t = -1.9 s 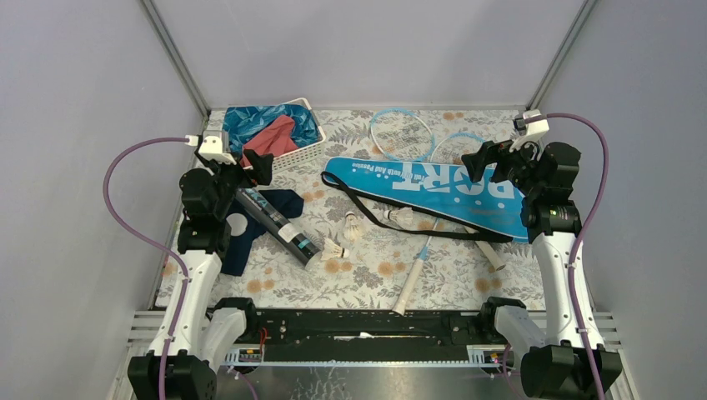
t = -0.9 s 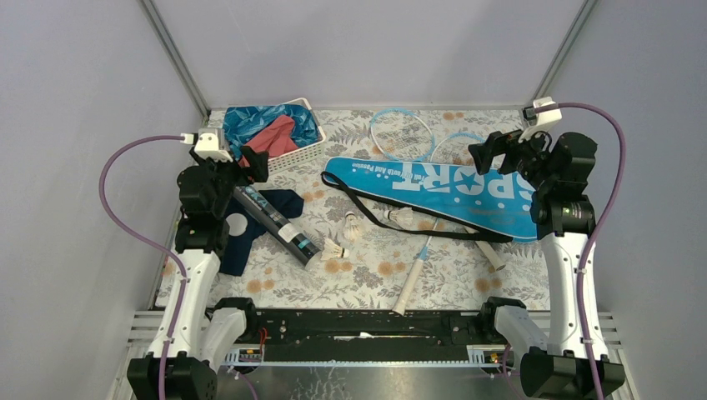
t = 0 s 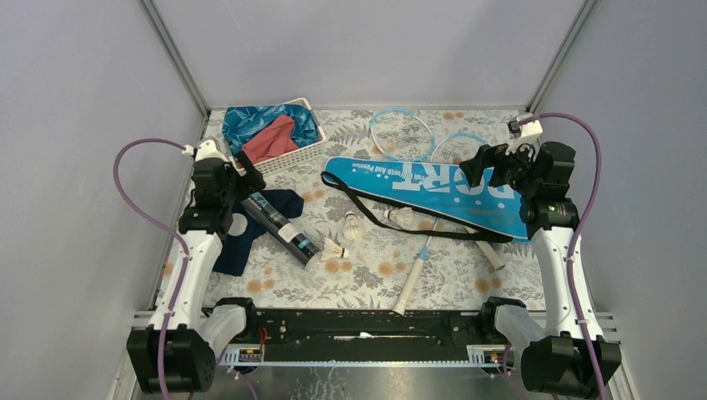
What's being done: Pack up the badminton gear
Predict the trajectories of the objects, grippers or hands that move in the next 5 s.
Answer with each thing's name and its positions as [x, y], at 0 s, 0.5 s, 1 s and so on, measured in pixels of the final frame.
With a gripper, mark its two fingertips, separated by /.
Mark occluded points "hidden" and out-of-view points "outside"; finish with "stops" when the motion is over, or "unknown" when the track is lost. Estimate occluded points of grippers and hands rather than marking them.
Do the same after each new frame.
black shuttlecock tube: [276, 225] [276, 225] [276, 225] [279, 210] [282, 195] [285, 179] [295, 202] [308, 230] [312, 232] stops
robot's left gripper: [233, 186]/[261, 173] [239, 198]/[263, 181] [243, 215]/[263, 197] [248, 213]/[263, 199] [237, 186]/[256, 177] [271, 159]/[291, 166] [309, 198]/[321, 216] [321, 215]/[329, 236] [328, 221]/[330, 243] stops
robot's right gripper: [462, 162]/[491, 155] [462, 162]/[490, 155] [461, 163]/[489, 157] [460, 165]/[488, 159] [460, 166]/[487, 159] [456, 160]/[482, 152] [420, 178]/[437, 162] [384, 209]/[388, 190] [376, 235]/[375, 220] [377, 232]/[377, 232] [380, 232]/[380, 232]

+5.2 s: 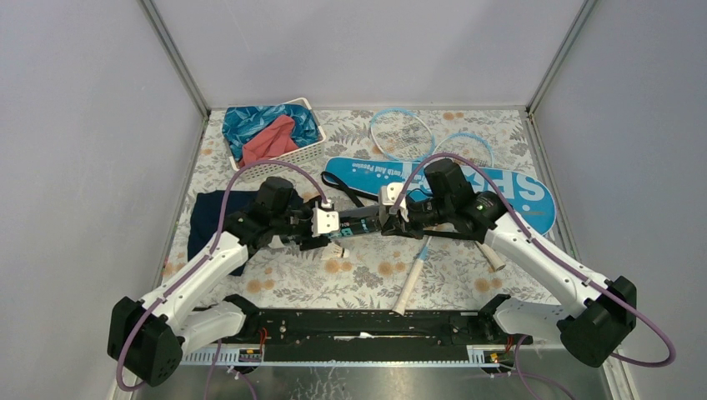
black shuttlecock tube: [317, 229] [312, 225] [311, 226] [304, 209] [296, 187] [288, 197] [280, 220] [281, 223] [285, 218] stops
robot's left gripper: [331, 217]/[332, 240] [319, 217]/[320, 240] [319, 220]/[319, 243] [308, 169]/[317, 192] [299, 168]/[309, 190] [286, 182]/[299, 200] [285, 205]/[299, 218] [289, 206]/[303, 219] [293, 198]/[307, 212] stops
robot's right gripper: [383, 231]/[383, 231] [397, 233]/[398, 223] [398, 230]/[400, 218] [419, 189]/[428, 180] [420, 197]/[436, 182] [417, 206]/[434, 188] [416, 210]/[432, 193] [405, 219]/[419, 203] [400, 221]/[411, 213] [396, 222]/[404, 218] [398, 214]/[398, 214]

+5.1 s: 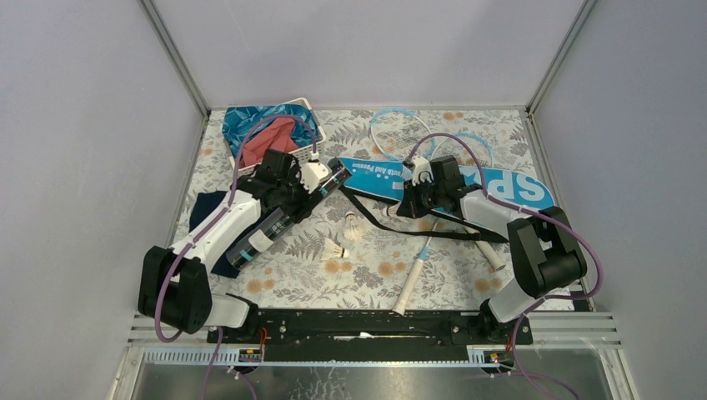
black shuttlecock tube: [288, 214] [294, 219] [305, 222] [315, 220] [324, 217] [328, 215] [330, 214] [333, 212] [335, 211] [331, 203] [322, 183]
white shuttlecock: [398, 211] [392, 197] [387, 196] [381, 197] [386, 198] [388, 200] [390, 200] hidden hidden hidden hidden
robot's left gripper: [299, 198]/[311, 214] [306, 204]/[314, 224] [320, 212]/[323, 233] [330, 210]/[333, 231] [341, 209]/[341, 230] [346, 208]/[345, 230] [346, 205]/[345, 227] [348, 204]/[347, 226] [352, 201]/[354, 222] [347, 193]/[351, 214] [327, 169]/[337, 187]
robot's right gripper: [398, 213]/[398, 213] [398, 202]/[398, 202] [397, 199]/[397, 199] [386, 206]/[386, 206] [386, 204]/[386, 204] [388, 214]/[390, 199] [393, 212]/[397, 192] [394, 220]/[398, 193] [383, 227]/[385, 203] [391, 212]/[399, 185] [403, 192]/[421, 168]

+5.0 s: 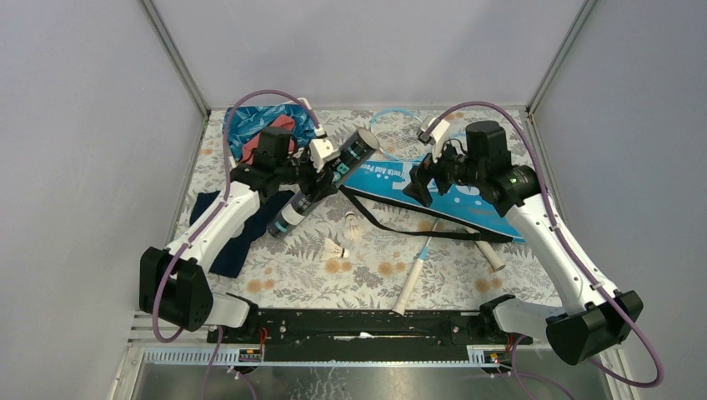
black shuttlecock tube: [323, 183] [309, 171] [303, 166] [304, 166] [302, 171] [300, 187] [306, 203] [313, 222] [318, 221] [326, 219] [331, 218]
white shuttlecock: [352, 225] [352, 225] [352, 225] [353, 224] [359, 215] [391, 183] [392, 196] [392, 210] stops
robot's left gripper: [329, 171]/[339, 189] [310, 153]/[323, 167] [306, 151]/[319, 164] [306, 151]/[319, 164] [305, 155]/[318, 170] [309, 176]/[317, 195] [326, 204]/[327, 227] [329, 213]/[328, 235] [335, 208]/[335, 230] [339, 208]/[338, 231] [345, 211]/[343, 233]
robot's right gripper: [404, 190]/[422, 165] [380, 221]/[395, 203] [360, 238]/[371, 221] [357, 227]/[362, 217] [364, 208]/[364, 208] [404, 180]/[404, 180] [413, 182]/[413, 182] [405, 204]/[405, 204] [414, 196]/[414, 196] [414, 198]/[414, 198] [402, 198]/[402, 197]

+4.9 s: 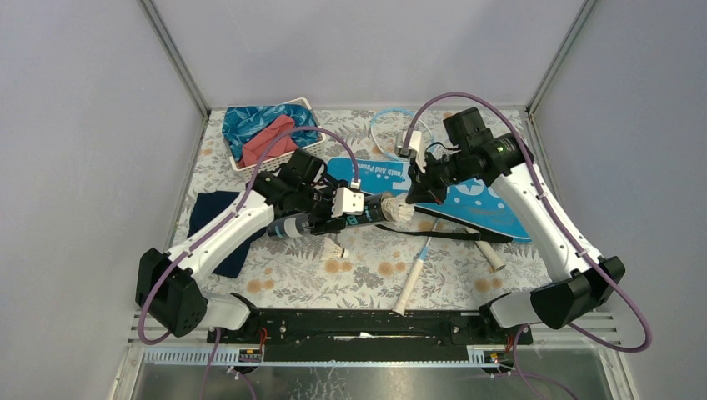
black shuttlecock tube: [330, 218] [333, 217] [334, 217] [338, 217] [337, 207] [328, 186] [304, 174] [289, 161] [268, 156] stops
robot's left gripper: [344, 210]/[342, 232] [346, 211]/[345, 233] [349, 209]/[347, 232] [352, 209]/[351, 232] [348, 200]/[350, 223] [335, 178]/[344, 198] [312, 162]/[326, 177] [289, 147]/[306, 157] [267, 142]/[285, 146] stops
robot's right gripper: [407, 200]/[407, 200] [396, 204]/[401, 190] [392, 210]/[400, 189] [383, 210]/[393, 184] [395, 192]/[408, 164] [401, 195]/[415, 166] [377, 235]/[380, 205] [349, 254]/[346, 225] [329, 265]/[322, 239] [328, 267]/[318, 249] [343, 254]/[343, 254]

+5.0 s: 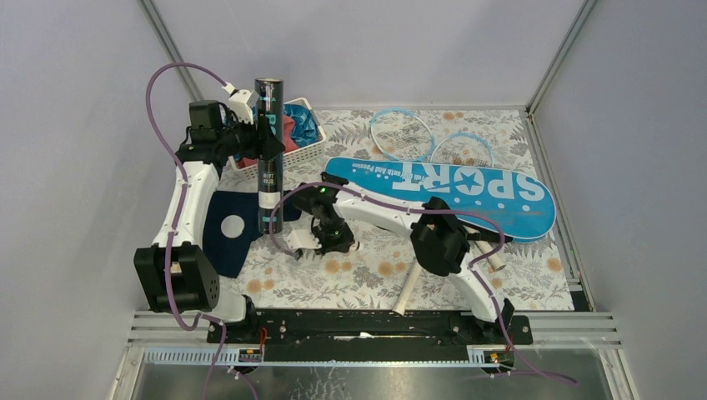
black shuttlecock tube: [270, 156] [285, 159] [306, 171] [320, 195] [331, 202] stops
white shuttlecock: [346, 245] [374, 204] [401, 166] [396, 146] [382, 144] [379, 148] [376, 153] [373, 156] [374, 152] hidden hidden
robot's left gripper: [266, 141]/[284, 145] [290, 145]/[305, 153] [313, 161]/[324, 175] [330, 187]/[338, 204] [339, 194]/[345, 212] stops
robot's right gripper: [346, 250]/[346, 250] [371, 200]/[371, 200] [395, 155]/[395, 155] [389, 142]/[389, 142] [379, 141]/[379, 141] [372, 157]/[372, 157] [372, 161]/[375, 155] [373, 164]/[378, 152] [373, 170]/[377, 153] [379, 181]/[382, 161] [371, 199]/[373, 178]

